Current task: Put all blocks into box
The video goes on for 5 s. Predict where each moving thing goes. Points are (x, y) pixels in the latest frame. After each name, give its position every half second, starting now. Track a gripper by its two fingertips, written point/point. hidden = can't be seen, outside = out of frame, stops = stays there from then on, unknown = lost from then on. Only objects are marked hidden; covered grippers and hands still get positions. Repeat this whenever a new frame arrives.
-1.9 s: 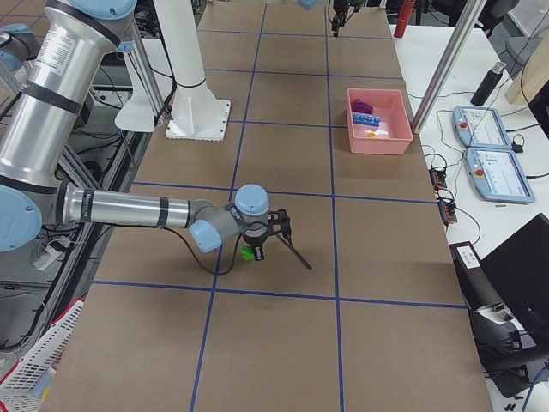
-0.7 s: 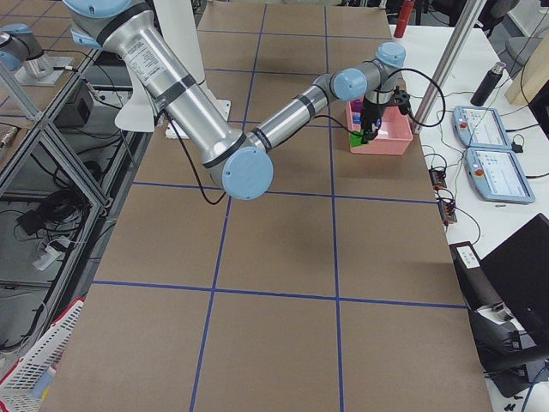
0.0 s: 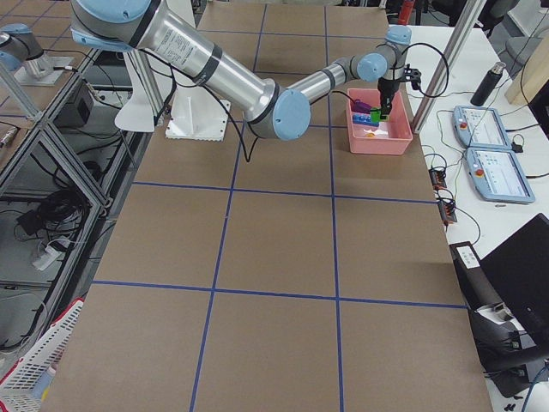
green block: (377, 115) (370, 122) (365, 127) stops
robot's right gripper: (382, 114)/(382, 119) (376, 111)/(376, 116) (373, 111)/(372, 122) (377, 105)/(376, 118) (381, 108)/(382, 123) (382, 143)/(385, 162) (361, 197)/(367, 221) (316, 239)/(322, 267) (285, 248)/(287, 277) stops

